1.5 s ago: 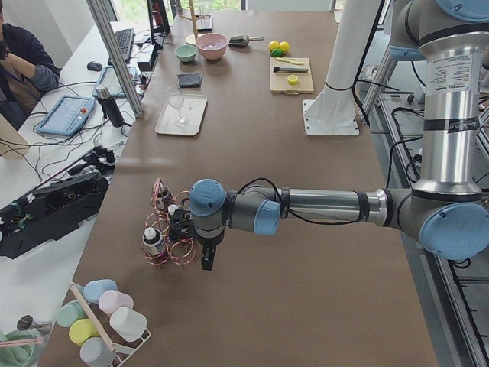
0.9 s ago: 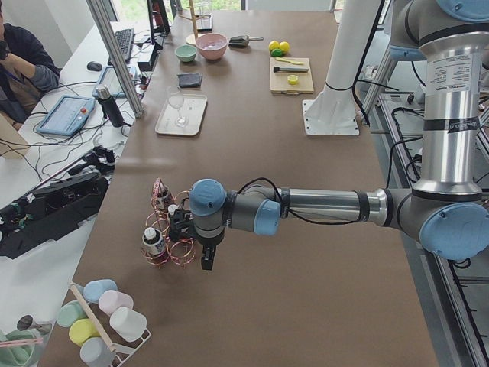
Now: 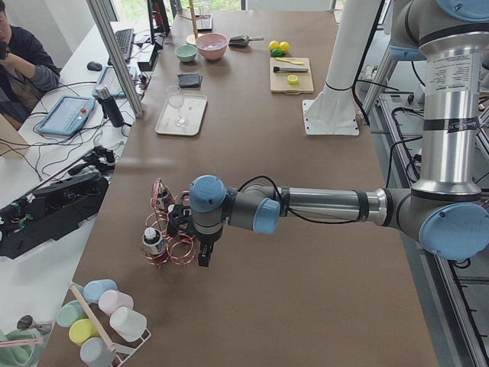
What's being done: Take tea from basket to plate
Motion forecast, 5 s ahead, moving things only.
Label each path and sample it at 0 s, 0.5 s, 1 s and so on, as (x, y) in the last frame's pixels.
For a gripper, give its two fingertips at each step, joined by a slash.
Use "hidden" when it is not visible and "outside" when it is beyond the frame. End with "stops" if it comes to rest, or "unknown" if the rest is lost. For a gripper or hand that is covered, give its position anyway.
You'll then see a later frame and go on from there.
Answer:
robot's left gripper: (206, 261)/(212, 234) (207, 259)/(213, 232) (213, 253)/(217, 226) (214, 252)/(218, 225) (212, 251)/(217, 224) (211, 248)/(215, 221) stops

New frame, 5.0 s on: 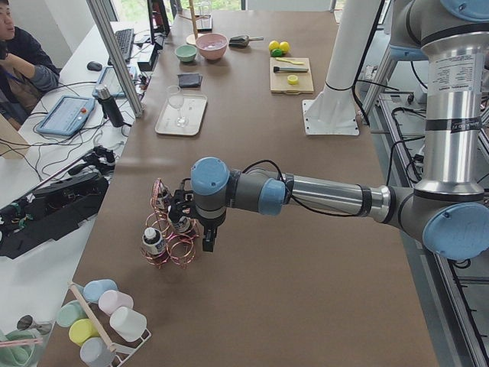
copper wire basket: (171, 228) (171, 228) (171, 228) (171, 228) (171, 228) (171, 228) (171, 228) (171, 227) (178, 200) (185, 173) (196, 147)
tea bottle with white cap: (164, 203) (164, 203) (164, 203) (164, 203) (164, 203) (164, 203) (164, 203) (164, 202) (169, 177) (173, 152) (183, 129)
tea bottle with white cap: (155, 244) (155, 244) (155, 244) (155, 244) (155, 244) (155, 244) (155, 244) (155, 243) (162, 216) (170, 189) (182, 163)
tea bottle with white cap: (180, 221) (180, 221) (180, 221) (180, 221) (180, 221) (180, 221) (180, 221) (180, 220) (187, 194) (195, 168) (206, 143)
robot's left gripper: (210, 246)/(215, 219) (210, 238)/(216, 212) (192, 224)/(208, 202) (171, 208)/(197, 194) (144, 197)/(176, 190) (129, 192)/(160, 190) (142, 197)/(170, 195) (148, 196)/(167, 195) (157, 187)/(164, 187) (163, 144)/(171, 143) (177, 104)/(184, 105)

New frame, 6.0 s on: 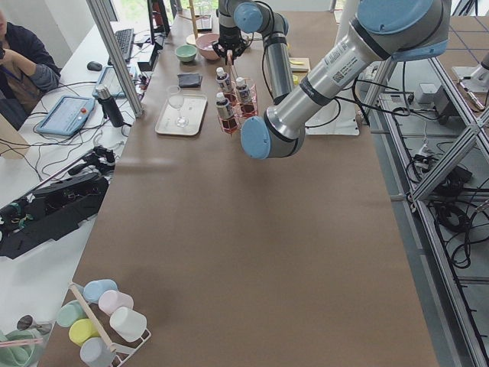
copper wire basket: (236, 102) (242, 101) (248, 99) stops
tea bottle with white cap: (225, 85) (232, 84) (238, 83) (238, 84) (238, 85) (238, 86) (239, 86) (239, 86) (239, 86) (239, 85) (234, 76)
tea bottle with white cap: (225, 112) (231, 110) (236, 108) stops
tea bottle with white cap: (244, 96) (250, 95) (255, 94) (255, 95) stops
robot's left gripper: (226, 65)/(232, 65) (237, 61)/(242, 61) (241, 64)/(246, 64) (241, 66)/(246, 66) (241, 68)/(246, 68) stops
robot's right gripper: (246, 8)/(244, 3) (235, 8)/(229, 4) (224, 17)/(219, 14) (219, 33)/(213, 31) (220, 44)/(212, 42) (232, 59)/(222, 54) (241, 66)/(230, 60) (244, 70)/(233, 63) (241, 76)/(231, 68) (236, 78)/(230, 73) (236, 69)/(231, 66)

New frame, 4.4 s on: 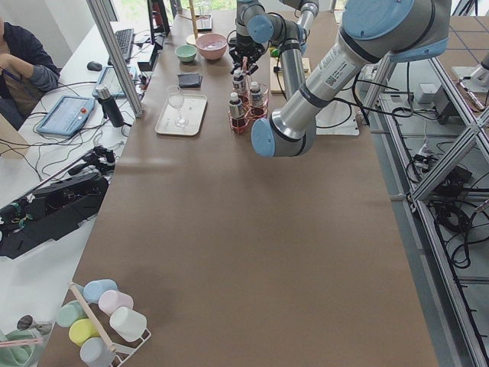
copper wire basket: (248, 103) (248, 103) (248, 103) (248, 103) (247, 103) (246, 103) (238, 102) (222, 104) (210, 112) (192, 135) (181, 169)
tea bottle with white cap: (239, 86) (235, 78) (231, 69) (220, 57) (205, 49) (189, 62) (180, 74) (182, 84) (185, 90) stops
tea bottle with white cap: (237, 112) (237, 112) (237, 112) (237, 112) (236, 112) (235, 113) (227, 113) (211, 114) (200, 126) (179, 150) (163, 184)
tea bottle with white cap: (257, 99) (256, 99) (255, 99) (255, 99) (255, 99) (253, 98) (245, 98) (230, 100) (219, 108) (201, 131) (190, 164)
robot's left gripper: (242, 70)/(246, 70) (241, 70)/(246, 70) (241, 70)/(246, 70) (241, 69)/(246, 70) (241, 69)/(246, 70) (238, 69)/(243, 70) (230, 68)/(235, 68) (216, 66)/(221, 67) (198, 73)/(204, 73) (176, 95)/(183, 95) (157, 131)/(164, 131)
robot's right gripper: (237, 78)/(229, 72) (236, 72)/(231, 69) (229, 53)/(224, 50) (215, 34)/(211, 31) (196, 29)/(193, 26) (178, 40)/(175, 37) (170, 58)/(168, 55) (174, 70)/(172, 67) (176, 75)/(174, 71) (180, 75)/(174, 66) (185, 62)/(179, 54)

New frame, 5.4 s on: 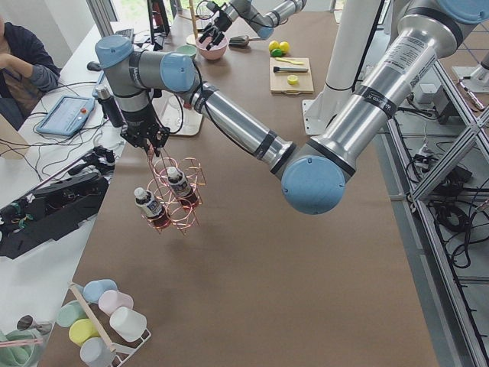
copper wire basket: (173, 194) (168, 214) (165, 226) (166, 226) (168, 226) (170, 226) stops
tea bottle with white cap: (152, 209) (145, 229) (142, 242) (145, 242) (148, 242) (152, 241) (155, 241) stops
tea bottle with white cap: (182, 187) (176, 208) (173, 220) (173, 220) (176, 220) (181, 220) (186, 219) stops
robot's left gripper: (151, 156)/(158, 156) (145, 187)/(152, 187) (145, 197)/(152, 197) (145, 197)/(152, 197) (149, 197)/(156, 197) (145, 195)/(161, 195) (139, 191)/(169, 187) (169, 199)/(195, 182) (196, 216)/(208, 192) (205, 235)/(215, 210) (212, 237)/(220, 212)
robot's right gripper: (205, 48)/(198, 41) (225, 38)/(221, 31) (237, 18)/(235, 12) (247, 3)/outside (247, 4)/outside (250, 8)/(253, 3) (254, 8)/(256, 3) stops

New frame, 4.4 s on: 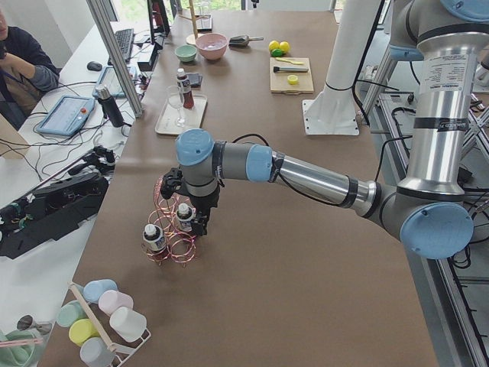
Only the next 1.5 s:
robot's left gripper: (204, 233)/(214, 208) (210, 237)/(219, 212) (218, 243)/(225, 218) (221, 247)/(228, 222)

